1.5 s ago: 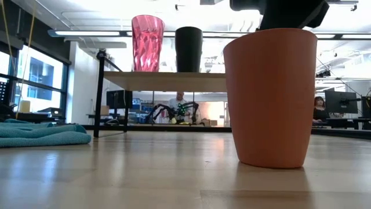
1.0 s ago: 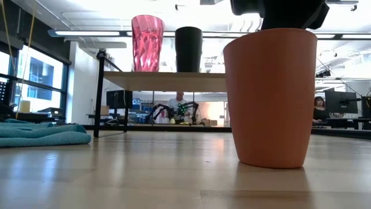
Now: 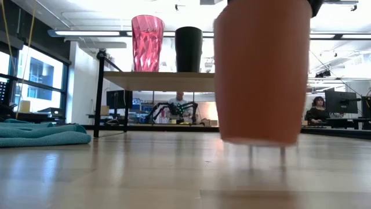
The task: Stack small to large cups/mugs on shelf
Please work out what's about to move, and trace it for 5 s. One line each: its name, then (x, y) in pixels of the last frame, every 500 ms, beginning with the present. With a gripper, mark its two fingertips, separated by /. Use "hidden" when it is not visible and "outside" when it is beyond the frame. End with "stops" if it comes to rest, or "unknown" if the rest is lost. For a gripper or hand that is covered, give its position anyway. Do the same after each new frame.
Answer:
orange cup: (261, 69) (252, 44) (243, 19) (235, 25) (232, 36) (232, 44) (232, 51) (232, 54) (230, 52) (230, 54) (230, 56)
robot's right gripper: (247, 60)/(247, 61) (242, 33)/(242, 33) (242, 11)/(242, 11) (235, 16)/(235, 16) (236, 29)/(236, 29) (235, 34)/(235, 34) (230, 46)/(230, 46) (240, 48)/(240, 48) (235, 47)/(235, 47) stops

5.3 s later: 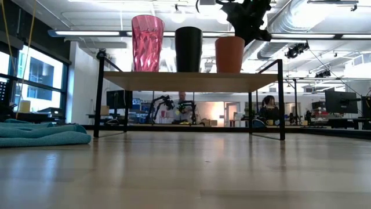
robot's right gripper: (235, 51)/(235, 51) (237, 51)/(237, 51) (235, 53)/(235, 53) (234, 54)/(235, 55) (232, 53)/(235, 55) (231, 52)/(236, 55) (229, 32)/(234, 36) outside outside outside outside

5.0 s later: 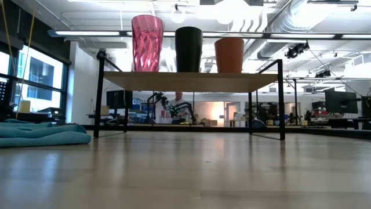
robot's right gripper: outside outside outside outside outside outside outside outside outside outside (298, 2)/(293, 10)

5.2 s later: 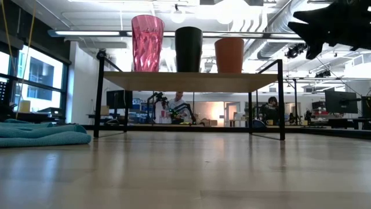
robot's right gripper: (293, 15)/(288, 23) (292, 29)/(287, 36) (296, 44)/(289, 51) (296, 50)/(289, 56) (294, 52)/(288, 58) stops

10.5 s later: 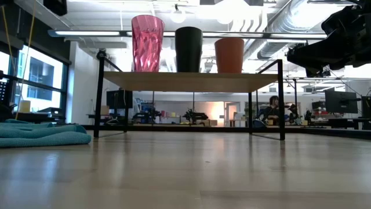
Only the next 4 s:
robot's left gripper: outside outside outside (87, 18)/(86, 16) (98, 29)/(97, 28) (98, 29)/(97, 28) (90, 23)/(88, 22) (87, 22)/(85, 21) (96, 26)/(94, 25)

